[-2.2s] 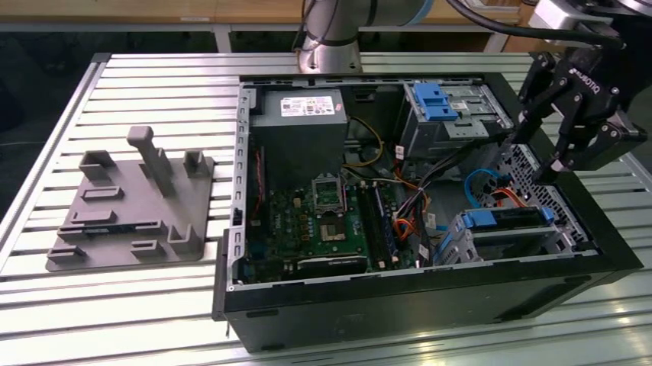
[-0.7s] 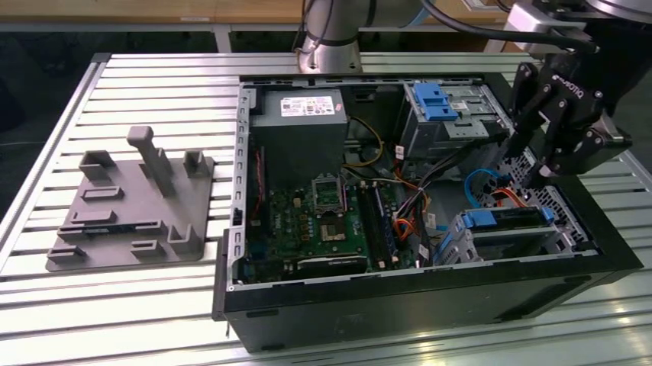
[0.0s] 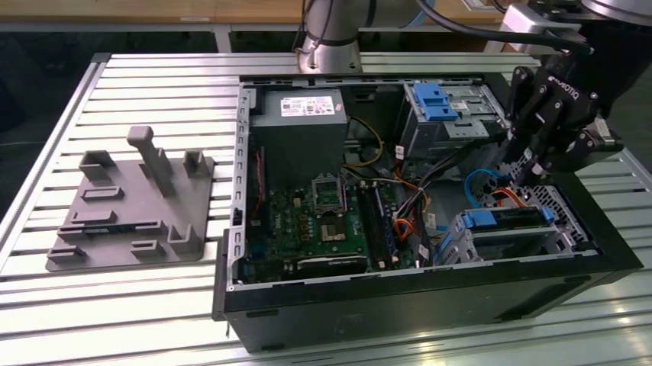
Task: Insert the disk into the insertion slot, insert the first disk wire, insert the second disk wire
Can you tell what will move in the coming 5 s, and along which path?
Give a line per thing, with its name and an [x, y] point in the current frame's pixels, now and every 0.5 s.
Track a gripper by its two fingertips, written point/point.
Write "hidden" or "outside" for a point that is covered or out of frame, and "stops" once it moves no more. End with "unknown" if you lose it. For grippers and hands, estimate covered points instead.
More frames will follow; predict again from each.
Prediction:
gripper: [506, 164]/[521, 186] [504, 166]/[519, 187] [503, 169]/[518, 190] [504, 174]/[520, 195] [503, 177]/[519, 198] [501, 175]/[516, 196] [499, 174]/[514, 194] [500, 178]/[511, 193] [500, 177]/[511, 192] [501, 180]/[509, 190] [503, 182]/[508, 188]

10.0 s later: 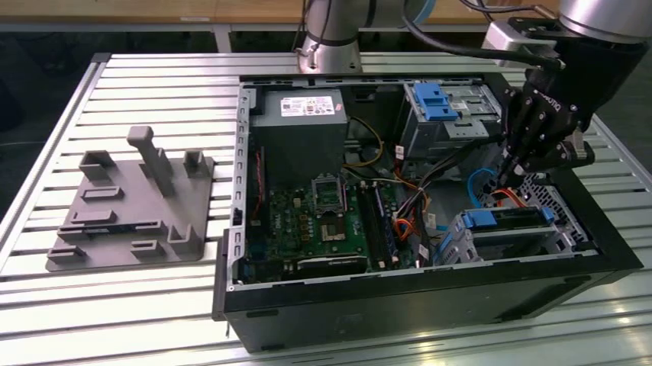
gripper: [504, 183]/[506, 186] [506, 183]/[508, 187] [505, 182]/[507, 186] [509, 191]/[511, 195] [511, 197]/[513, 201] [511, 197]/[513, 201] [514, 199]/[516, 203] [515, 201]/[517, 205] stops

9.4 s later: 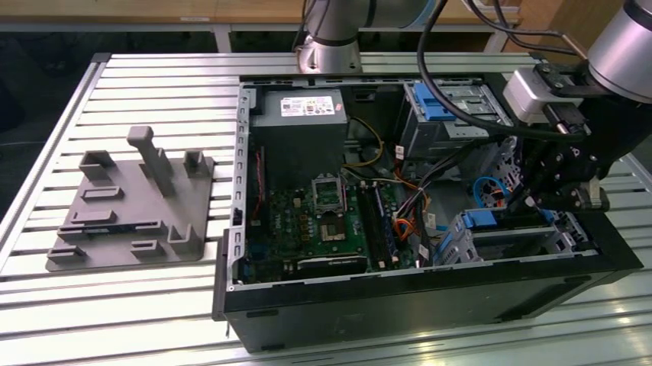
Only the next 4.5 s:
gripper: [514, 209]/[516, 213] [514, 209]/[516, 213] [514, 210]/[516, 214] [513, 210]/[515, 214] [512, 211]/[514, 215] [512, 212]/[514, 216] [512, 213]/[514, 217] [510, 204]/[519, 222] [514, 196]/[526, 218] [523, 184]/[536, 207]

